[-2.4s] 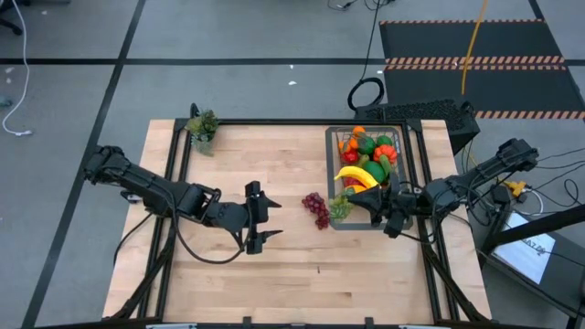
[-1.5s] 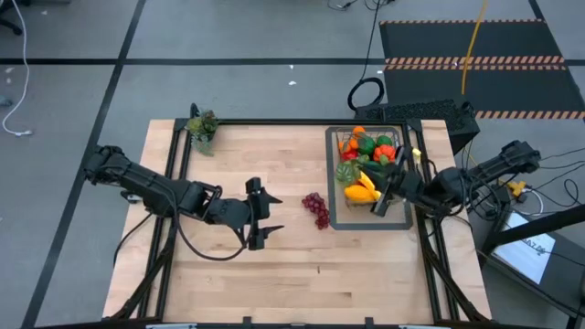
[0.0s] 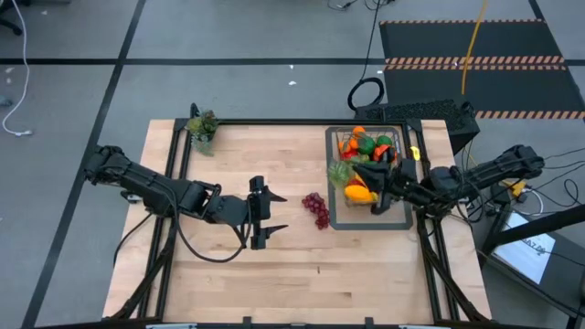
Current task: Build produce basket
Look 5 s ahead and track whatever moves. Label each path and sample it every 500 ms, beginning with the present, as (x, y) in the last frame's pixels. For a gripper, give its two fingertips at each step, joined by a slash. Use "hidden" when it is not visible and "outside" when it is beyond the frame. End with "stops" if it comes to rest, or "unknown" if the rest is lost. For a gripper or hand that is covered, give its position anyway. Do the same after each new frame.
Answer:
green grape bunch: (342, 173) (358, 152) (377, 134) (386, 128) (387, 127) (384, 129) (380, 130) (377, 133) stops
robot's right gripper: (353, 166)/(353, 166) (368, 147)/(368, 147) (390, 131)/(390, 131) (393, 126)/(393, 126) (392, 125)/(392, 125) (393, 125)/(393, 125) (385, 128)/(385, 128) (381, 131)/(384, 129) (379, 131)/(385, 127) (374, 135)/(381, 130) (371, 140)/(378, 134)

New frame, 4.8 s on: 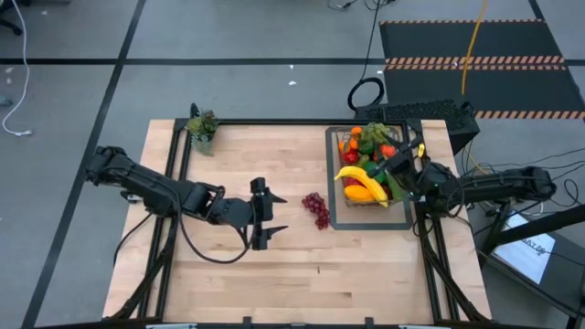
red grape bunch: (317, 209) (317, 209) (317, 209) (317, 209) (318, 210) (319, 210) (317, 208) (314, 207) (307, 207) (293, 205) (292, 205)
robot's left gripper: (286, 202)/(287, 226) (295, 194)/(297, 216) (297, 193)/(299, 212) (300, 193)/(303, 211) (305, 196)/(307, 209) (304, 201)/(305, 204) (303, 198)/(303, 199) (304, 196)/(305, 198) (300, 197)/(300, 199) (287, 195)/(287, 197) (286, 194)/(286, 196)
robot's right gripper: (372, 137)/(380, 132) (371, 141)/(378, 135) (371, 141)/(378, 135) (370, 141)/(378, 135) (370, 141)/(378, 135) (370, 141)/(378, 135) (370, 141)/(378, 135) (370, 141)/(378, 135) (370, 141)/(378, 135) (370, 141)/(378, 135) (357, 161)/(358, 158)

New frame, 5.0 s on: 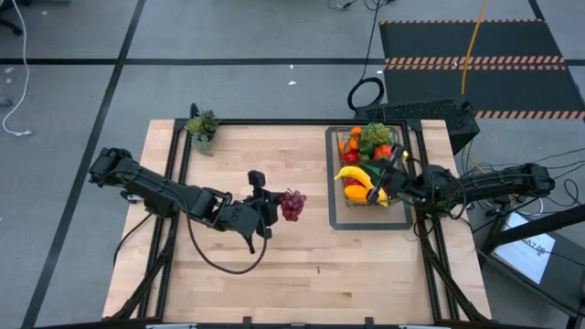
red grape bunch: (292, 205) (296, 205) (299, 206) (299, 206) (301, 209) (303, 211) (303, 207) (305, 184) (333, 170) (359, 161) (375, 167)
robot's left gripper: (286, 194)/(286, 196) (291, 193)/(291, 195) (299, 190)/(299, 191) (301, 192)/(300, 192) (300, 192)/(300, 192) (300, 191)/(300, 193) (300, 190)/(301, 192) (300, 170)/(301, 172) (319, 140)/(320, 142) (353, 145)/(354, 147) (368, 161)/(369, 163)
robot's right gripper: (357, 161)/(358, 158) (355, 164)/(355, 164) (355, 164)/(355, 164) (355, 165)/(355, 165) (355, 165)/(355, 165) (355, 164)/(355, 164) (355, 164)/(355, 164) (357, 166)/(357, 166) (377, 153)/(377, 153) (388, 152)/(388, 152) (389, 153)/(389, 153)

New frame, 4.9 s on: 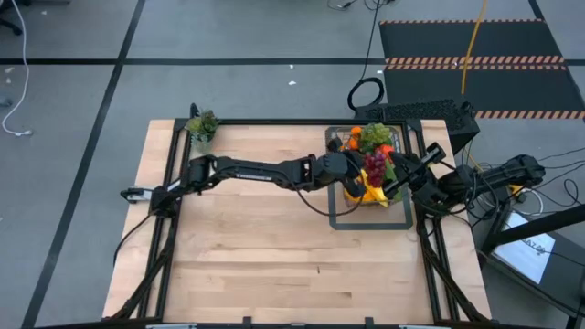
red grape bunch: (375, 167) (374, 166) (374, 165) (371, 165) (365, 164) stops
robot's left gripper: (365, 157)/(366, 159) (372, 162)/(373, 164) (365, 158)/(366, 160) (356, 157)/(356, 159) (353, 155)/(356, 166) (331, 141)/(336, 158) (292, 141)/(299, 156) (286, 153)/(292, 169) (285, 183)/(288, 200) (279, 200)/(281, 210) (263, 208)/(263, 208)
robot's right gripper: (389, 153)/(389, 153) (389, 153)/(389, 153) (389, 153)/(389, 153) (389, 153)/(389, 153) (389, 153)/(389, 153) (389, 153)/(389, 153) (378, 159)/(378, 159) (363, 197)/(363, 197) (361, 217)/(361, 217) (365, 216)/(365, 216) (369, 209)/(369, 209)

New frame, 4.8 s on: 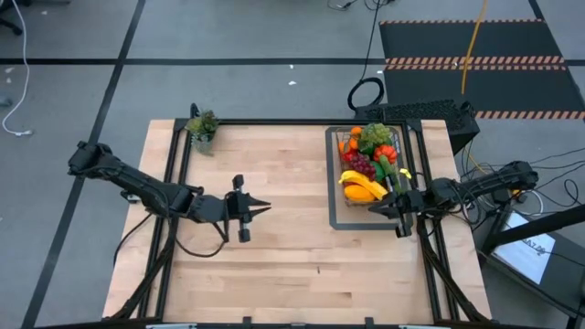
robot's left gripper: (272, 204)/(273, 208) (254, 206)/(254, 208) (252, 197)/(252, 199) (253, 191)/(253, 192) (253, 189)/(253, 191) (253, 188)/(253, 190) (253, 188)/(253, 189) (245, 199)/(245, 200) (239, 210)/(239, 210) (236, 215)/(236, 216) (240, 197)/(240, 197)

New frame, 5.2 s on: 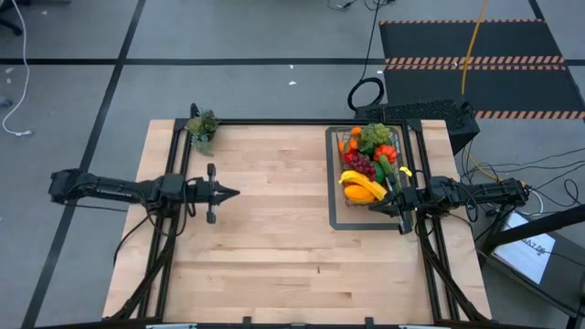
robot's left gripper: (240, 194)/(240, 194) (238, 191)/(238, 191) (231, 186)/(231, 186) stops

